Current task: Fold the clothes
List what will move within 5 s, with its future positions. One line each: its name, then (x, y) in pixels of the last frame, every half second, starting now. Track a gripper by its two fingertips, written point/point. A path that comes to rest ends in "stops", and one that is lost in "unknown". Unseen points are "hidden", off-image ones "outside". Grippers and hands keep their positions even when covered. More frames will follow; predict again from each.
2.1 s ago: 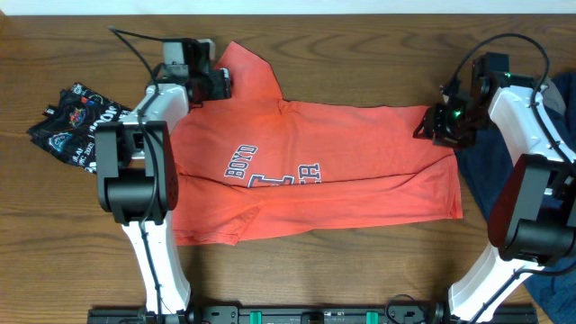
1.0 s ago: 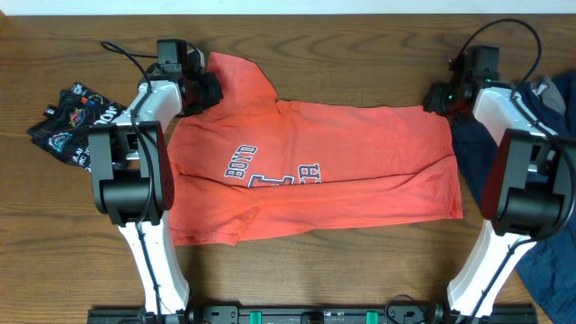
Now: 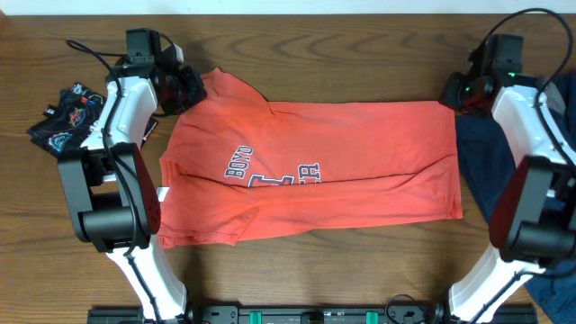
red T-shirt: (297, 165) (301, 177) (306, 193) (308, 196) (311, 199) (311, 199) (311, 199) (318, 195) (319, 194) (298, 198) (295, 200)
robot's left gripper: (204, 96)/(204, 95) (176, 122)/(177, 121) (178, 165)/(178, 164) (188, 206)/(189, 206) (177, 227)/(192, 218) (183, 206)/(197, 197) (190, 204)/(204, 195) (189, 203)/(203, 194) stops
robot's right gripper: (450, 97)/(450, 97) (456, 139)/(456, 139) (465, 164)/(465, 164) (477, 178)/(477, 178) (480, 187)/(484, 189) (473, 185)/(490, 191) (444, 195)/(470, 205) (460, 184)/(460, 184) (431, 162)/(431, 162) (353, 183)/(353, 183) (334, 198)/(348, 193)

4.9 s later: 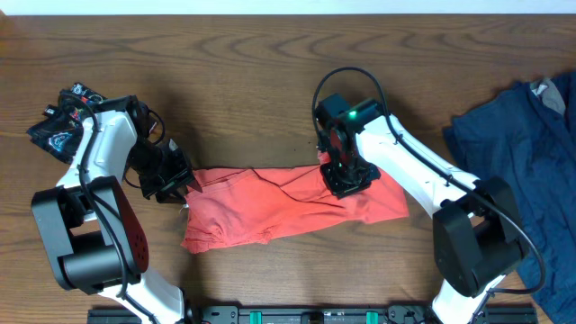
red T-shirt: (295, 200) (295, 199) (296, 198) (297, 197) (244, 192) (276, 193) (279, 193) (279, 193) (279, 193) (281, 195) (298, 186)
robot's left gripper: (187, 201)/(201, 191) (182, 207)/(202, 194) (192, 228)/(216, 213) (204, 216)/(205, 215) (169, 192)/(171, 191) (270, 198)/(272, 198) (289, 198)/(316, 197) (246, 130)/(271, 127) (240, 154)/(264, 152) (235, 188)/(252, 186) (240, 205)/(256, 202)
robot's right gripper: (336, 197)/(348, 193) (358, 182)/(374, 180) (379, 173)/(396, 173) (384, 172)/(400, 172) (418, 168)/(435, 170) (418, 168)/(435, 170) (418, 168)/(435, 170) (355, 174)/(368, 172) (275, 212)/(285, 206) (320, 203)/(334, 198) (345, 148)/(361, 143)

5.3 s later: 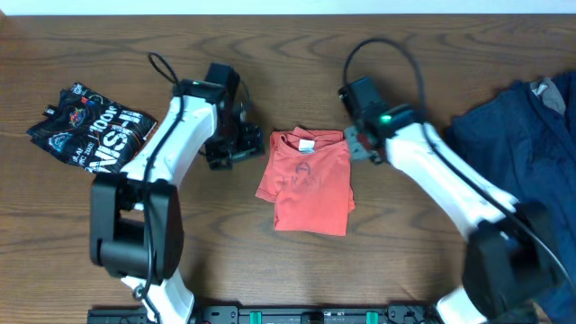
red T-shirt: (309, 180) (309, 180) (304, 176) (217, 138) (125, 123) (99, 129) stops
robot's left gripper: (234, 165)/(264, 157) (257, 156)/(291, 155) (301, 158)/(303, 158) (189, 110)/(191, 110) (51, 116)/(69, 99) (58, 134)/(79, 101) (194, 157)/(231, 142) (187, 196)/(231, 187) (156, 192)/(207, 192) (145, 214)/(198, 217) (153, 239)/(204, 240)
robot's right gripper: (361, 141)/(383, 136) (380, 131)/(405, 128) (380, 133)/(404, 131) (382, 138)/(406, 136) (382, 138)/(406, 136) (379, 140)/(406, 137) (368, 123)/(410, 129) (400, 170)/(444, 185) (451, 181)/(503, 192) (457, 227)/(510, 240) (456, 234)/(508, 248)

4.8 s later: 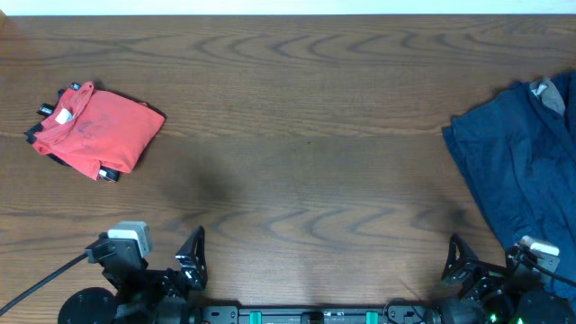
robot's left gripper: (149, 226)/(202, 228) (155, 251)/(205, 251) (156, 255)/(206, 255) (156, 255)/(206, 255) (156, 255)/(206, 255) (156, 255)/(206, 255) (156, 255)/(206, 255) (148, 249)/(199, 244) (146, 222)/(195, 217) (150, 185)/(197, 182) (150, 185)/(197, 182)
robot's right gripper: (455, 235)/(507, 249) (458, 221)/(510, 235) (429, 181)/(479, 184) (418, 184)/(468, 181) stops

